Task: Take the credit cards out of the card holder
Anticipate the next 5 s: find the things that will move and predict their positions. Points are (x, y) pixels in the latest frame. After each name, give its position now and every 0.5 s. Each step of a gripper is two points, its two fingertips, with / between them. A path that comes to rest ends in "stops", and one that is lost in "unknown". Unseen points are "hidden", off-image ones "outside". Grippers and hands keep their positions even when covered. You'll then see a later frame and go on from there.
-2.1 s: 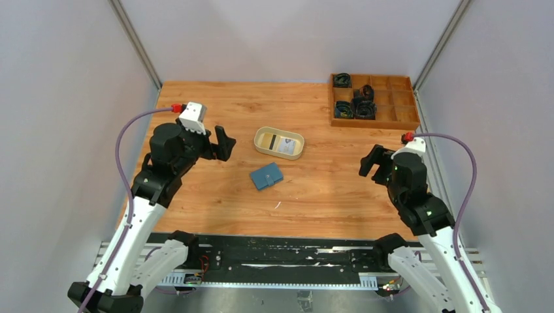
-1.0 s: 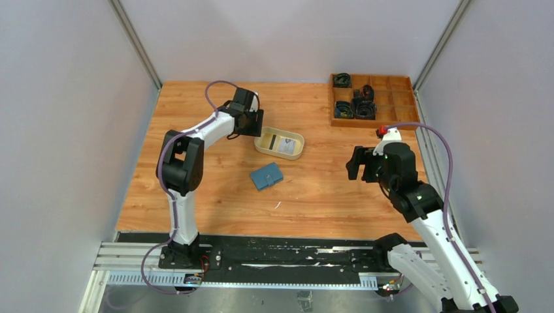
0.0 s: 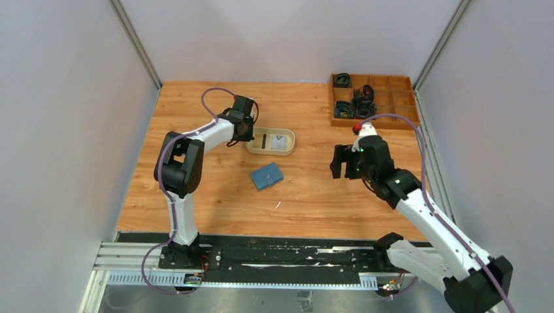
blue card holder: (267, 176) (267, 176) (267, 176) (267, 176) (267, 176) (265, 177) (278, 185) (279, 183) (281, 189) (282, 195) (291, 198)
beige oval tray: (270, 141) (243, 144) (226, 147) (221, 148) stops
robot's left gripper: (248, 137)/(248, 137) (220, 147)/(220, 147) (202, 157)/(202, 157) (199, 161)/(199, 161) (189, 165)/(206, 149) (190, 153)/(211, 139) (221, 196)/(244, 191) (239, 190)/(262, 185) (251, 189)/(273, 183) (253, 195)/(274, 190) (249, 191)/(271, 186)
robot's right gripper: (331, 165)/(353, 163) (287, 165)/(308, 157) (265, 174)/(282, 163) (263, 183)/(275, 174) (263, 182)/(271, 177) (268, 181)/(268, 180) (282, 188)/(282, 188) (284, 187)/(284, 187) (283, 191)/(283, 191) (281, 183)/(281, 183) (310, 189)/(310, 189)

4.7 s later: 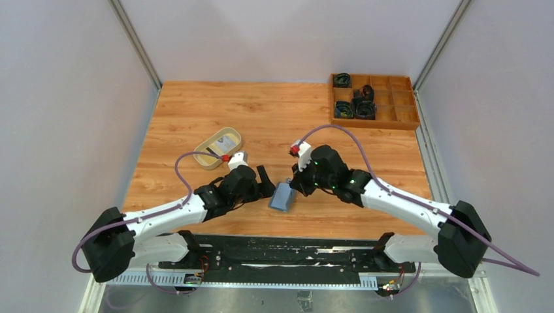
blue card holder: (283, 196) (297, 199) (305, 201) stops
robot's left gripper: (253, 191)/(275, 186) (249, 190)/(271, 185) (249, 190)/(271, 186) (259, 193)/(280, 189) (275, 199)/(289, 196) (291, 208)/(297, 201) (284, 209)/(288, 203) (284, 207)/(287, 203) (283, 208)/(284, 206) (285, 203)/(285, 203) (286, 202)/(286, 202)
robot's right gripper: (290, 184)/(290, 184) (322, 192)/(322, 192) (319, 203)/(331, 201) (316, 200)/(318, 200) (317, 197)/(317, 197) (318, 196)/(318, 196) (318, 198)/(318, 198) (319, 198)/(319, 198) (318, 198)/(318, 198) (318, 191)/(330, 189) (303, 186)/(319, 182)

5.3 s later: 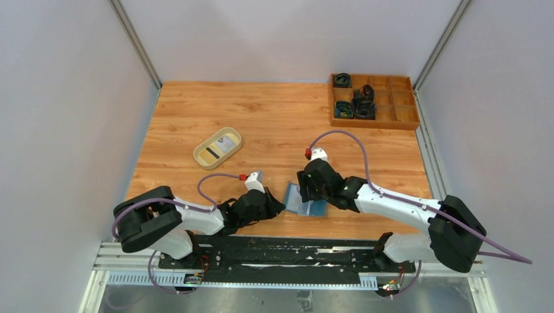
blue card holder: (306, 201) (303, 201) (300, 201) (301, 201) (303, 199) (305, 199) (305, 198) (303, 197) (302, 195) (301, 193) (299, 189)
robot's right gripper: (301, 192)/(316, 187) (303, 196)/(318, 191) (322, 196)/(336, 191) (290, 197)/(301, 194) (294, 206)/(304, 205) (301, 200)/(310, 203) (296, 200)/(305, 203) (295, 196)/(300, 200) (287, 198)/(292, 202) (286, 194)/(290, 198) (286, 192)/(290, 195)

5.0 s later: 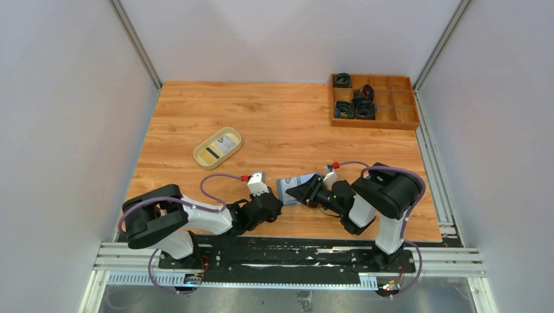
blue card holder: (299, 189) (301, 189) (304, 192) (306, 193) (306, 193) (306, 194) (290, 200) (261, 198) (249, 195) stops
white credit card: (293, 190) (295, 189) (300, 191) (301, 191) (306, 190) (318, 188) (305, 152) (262, 120) (234, 120) (216, 131) (219, 139)
gold credit card: hidden hidden hidden hidden hidden (296, 195) (279, 199) (250, 199) (239, 197) stops
robot's left gripper: (283, 203)/(283, 203) (284, 203)/(284, 203) (286, 204)/(286, 204) (287, 204)/(287, 204) (287, 204)/(287, 204) (286, 205)/(286, 205) (270, 211)/(270, 211) (239, 210)/(239, 210) (227, 209)/(227, 209) stops
robot's right gripper: (286, 192)/(290, 195) (288, 192)/(293, 195) (298, 194)/(303, 196) (306, 195)/(308, 196) (310, 193)/(310, 193) (324, 192)/(324, 192) (313, 158)/(313, 158) (270, 121)/(270, 121) (237, 115)/(237, 115) (223, 129)/(223, 129) (223, 138)/(223, 138)

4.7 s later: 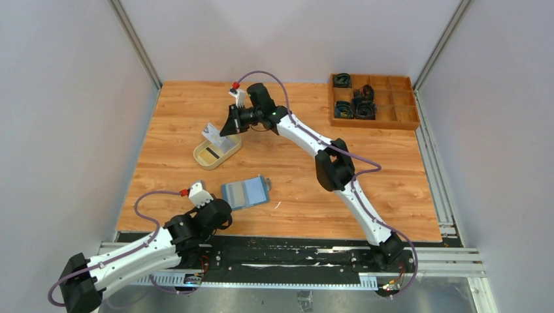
blue card holder: (245, 194) (245, 194) (245, 194) (245, 194) (245, 194) (243, 195) (249, 194) (260, 191) (275, 188) (287, 187) (287, 187)
beige oval tray: (217, 148) (217, 148) (223, 147) (231, 147) (244, 149) (255, 154) (264, 154) (276, 154) (287, 154) (293, 155) (293, 155)
white credit card: (214, 135) (221, 141) (230, 141) (240, 141) (254, 143) (265, 148) (273, 150) (283, 152) (293, 153) (300, 154) (300, 154)
gold credit card: (235, 195) (235, 195) (235, 195) (235, 195) (235, 196) (233, 196) (239, 194) (250, 190) (266, 186) (277, 184) (278, 185)
robot's left gripper: (227, 207)/(227, 207) (226, 208)/(226, 208) (226, 208)/(226, 208) (226, 207)/(226, 207) (226, 207)/(226, 207) (224, 207)/(224, 207) (227, 207)/(227, 207) (239, 199)/(239, 199) (258, 191)/(258, 191) (265, 190)/(265, 190) (265, 191)/(265, 191)
robot's right gripper: (220, 133)/(220, 133) (225, 141)/(225, 141) (231, 142)/(231, 142) (246, 139)/(246, 139) (259, 144)/(259, 144) (271, 150)/(271, 150) (276, 150)/(277, 150) (285, 150)/(292, 150) (307, 149)/(315, 149) (295, 145)/(308, 142) (289, 151)/(307, 147)

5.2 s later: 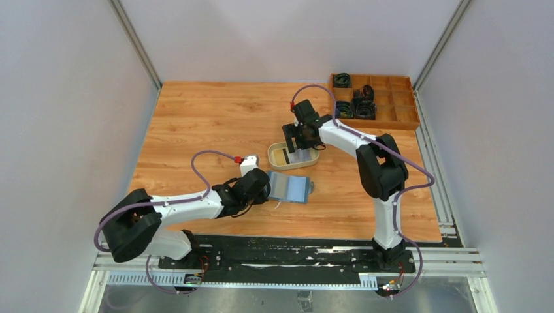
robot's right gripper: (290, 150)/(308, 146) (290, 151)/(309, 146) (292, 151)/(308, 146) (292, 151)/(311, 145) (286, 143)/(305, 137) (275, 185)/(294, 176) (271, 187)/(290, 179) (277, 190)/(296, 182) (288, 190)/(309, 183) (281, 190)/(296, 188) (275, 190)/(285, 195)

